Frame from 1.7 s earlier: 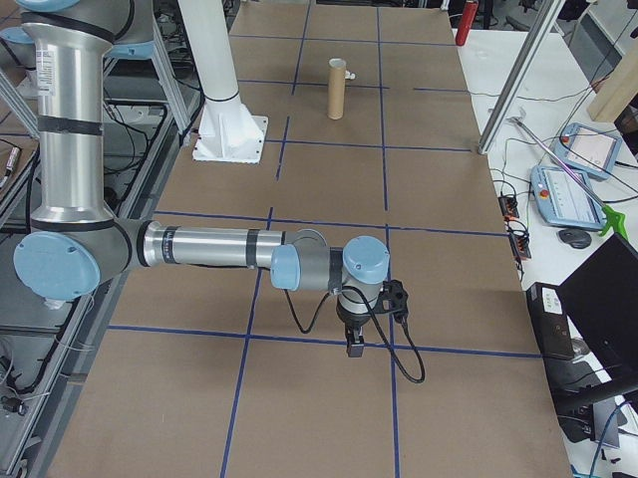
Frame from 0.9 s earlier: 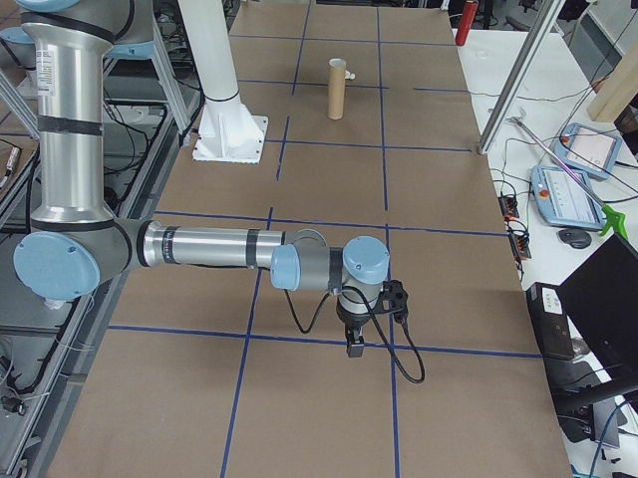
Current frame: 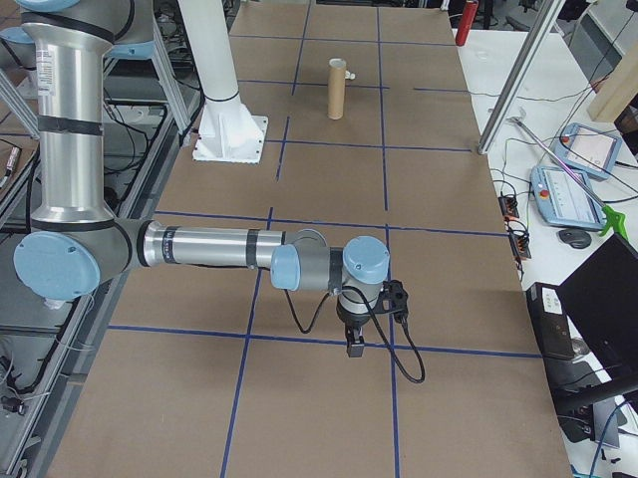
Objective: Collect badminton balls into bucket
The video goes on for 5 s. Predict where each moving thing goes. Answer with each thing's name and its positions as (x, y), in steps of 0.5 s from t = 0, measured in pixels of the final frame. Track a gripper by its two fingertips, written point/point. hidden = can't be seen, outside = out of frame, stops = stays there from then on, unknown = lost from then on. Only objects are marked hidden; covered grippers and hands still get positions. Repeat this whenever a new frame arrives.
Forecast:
white shuttlecock: (347, 75) (347, 75) (347, 75) (347, 75) (347, 75) (347, 75) (348, 69) (349, 63) (351, 56) (354, 47) (357, 37)
left gripper: outside outside (346, 43)/(357, 42) (333, 58)/(348, 55) (328, 68)/(344, 65) (333, 69)/(347, 66) (338, 64)/(348, 62) (343, 58)/(349, 57) (348, 51)/(351, 50) (351, 41)/(354, 41) (355, 31)/(358, 31)

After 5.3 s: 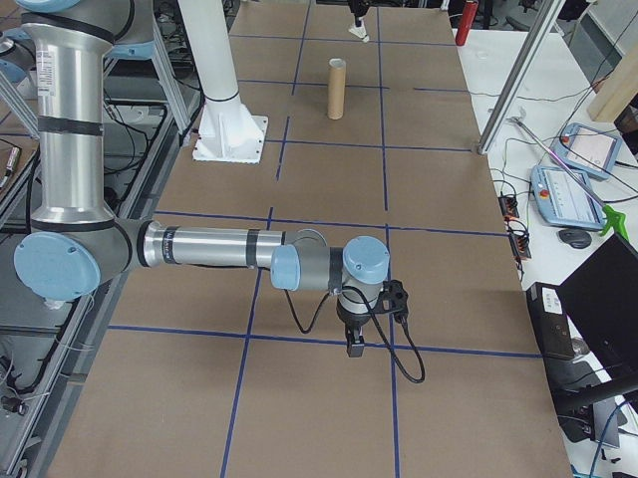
white shuttlecock: (359, 32) (350, 33) (342, 36) (339, 42) (336, 49) (337, 57) (338, 63) stops
left gripper: (357, 26)/(360, 26) (349, 28)/(351, 28) (342, 32)/(344, 31) (340, 39)/(342, 38) (337, 47)/(339, 45) (337, 50)/(339, 45) (337, 52)/(339, 46) outside outside outside outside

